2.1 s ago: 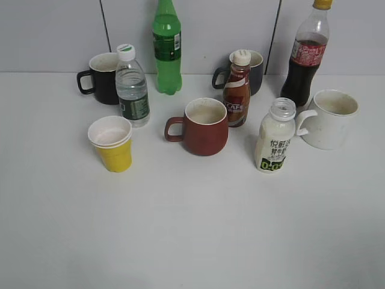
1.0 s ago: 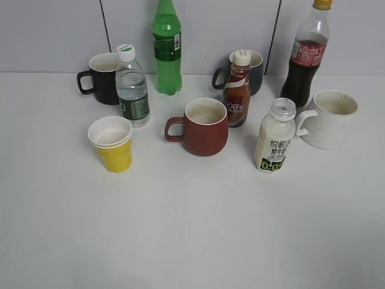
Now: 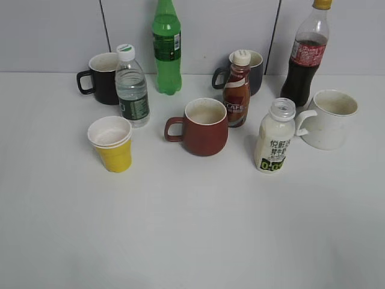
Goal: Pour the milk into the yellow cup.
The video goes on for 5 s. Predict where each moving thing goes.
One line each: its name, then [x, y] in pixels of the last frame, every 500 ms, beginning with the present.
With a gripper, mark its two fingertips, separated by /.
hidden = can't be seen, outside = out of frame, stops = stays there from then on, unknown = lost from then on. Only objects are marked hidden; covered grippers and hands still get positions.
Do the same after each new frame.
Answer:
yellow paper cup: [112, 144] [112, 144] [112, 144] [112, 144] [112, 144] [112, 143] [114, 141] [117, 138] [118, 137] [119, 136] [130, 127]
white milk bottle: [275, 137] [275, 137] [275, 137] [275, 137] [275, 137] [275, 137] [276, 136] [276, 136] [277, 135] [278, 132] [272, 114]
robot's left gripper: outside outside [2, 93]/[15, 94] [52, 170]/[67, 175] [81, 152]/[103, 166] [103, 150]/[121, 164] [122, 131]/[141, 144] [124, 131]/[139, 141] [127, 133]/[141, 143] [128, 133]/[142, 143] [139, 118]/[152, 131]
robot's right gripper: outside outside [312, 70]/[348, 63] [289, 136]/[322, 126] [277, 161]/[307, 151] [274, 163]/[302, 154] [265, 154]/[295, 146] [260, 138]/[289, 131] [257, 137]/[282, 131] [257, 132]/[280, 127] [248, 111]/[272, 101]

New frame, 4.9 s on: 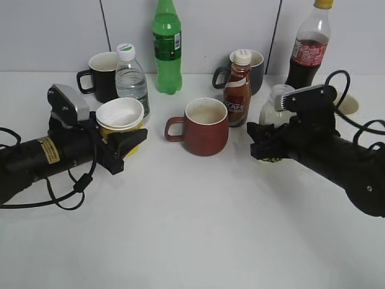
yellow paper cup: [122, 127] [156, 129] [182, 131] [190, 127] [198, 124] [201, 125] [203, 129] [204, 129] [206, 133] [206, 136] [207, 136]
white milk bottle: [276, 125] [261, 81] [234, 69] [236, 70] [238, 71] [239, 72] [239, 73] [239, 76] stops
robot's left gripper: [132, 120]/[145, 132] [165, 122]/[177, 136] [193, 124]/[206, 139] [198, 117]/[211, 133] [211, 119]/[224, 137] [212, 118]/[224, 136] [216, 122]/[227, 141] [217, 121]/[229, 141] [220, 127]/[230, 148] [220, 130]/[230, 151] [220, 130]/[230, 151]
robot's right gripper: [250, 124]/[274, 116] [237, 91]/[259, 73] [214, 81]/[231, 54] [216, 84]/[228, 52] [218, 81]/[226, 48] [219, 81]/[225, 47] [221, 81]/[223, 47] stops

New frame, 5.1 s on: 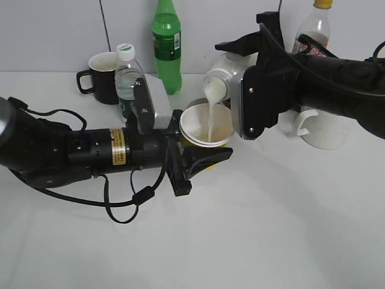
yellow paper cup: [207, 136] [206, 134] [192, 124] [152, 118] [126, 127] [123, 132] [124, 137] [125, 141] stops
white milk bottle: [240, 77] [239, 74] [239, 62] [246, 42] [275, 71] [287, 99] [282, 114] [278, 124] [275, 126] [272, 128] [271, 128]
robot's left gripper: [220, 130]/[230, 151] [219, 127]/[229, 148] [215, 115]/[226, 135] [159, 112]/[171, 127] [134, 121]/[147, 133] [129, 133]/[142, 143] [132, 137]/[145, 146] [129, 142]/[147, 155] [117, 150]/[137, 162] stops
robot's right gripper: [223, 80]/[221, 48] [221, 81]/[223, 47] [219, 72]/[230, 39] [223, 52]/[246, 31] [254, 80]/[279, 69] [253, 122]/[275, 113] [255, 125]/[277, 117] [255, 127]/[277, 118] [248, 131]/[269, 119] [252, 132]/[272, 121] [250, 134]/[271, 122]

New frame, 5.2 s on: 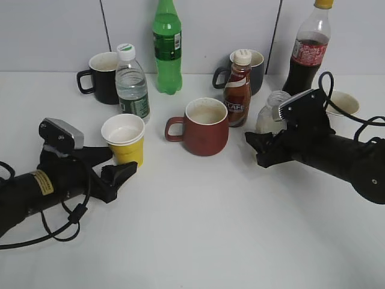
robot's left gripper: [113, 154]/[133, 166] [109, 149]/[130, 162] [108, 151]/[129, 164] [86, 151]/[110, 157] [14, 167]/[49, 167] outside outside outside outside outside outside
robot's right gripper: [250, 138]/[272, 126] [256, 142]/[278, 131] [262, 149]/[286, 139] [285, 162]/[313, 156] [300, 183]/[331, 172] outside outside outside outside outside outside

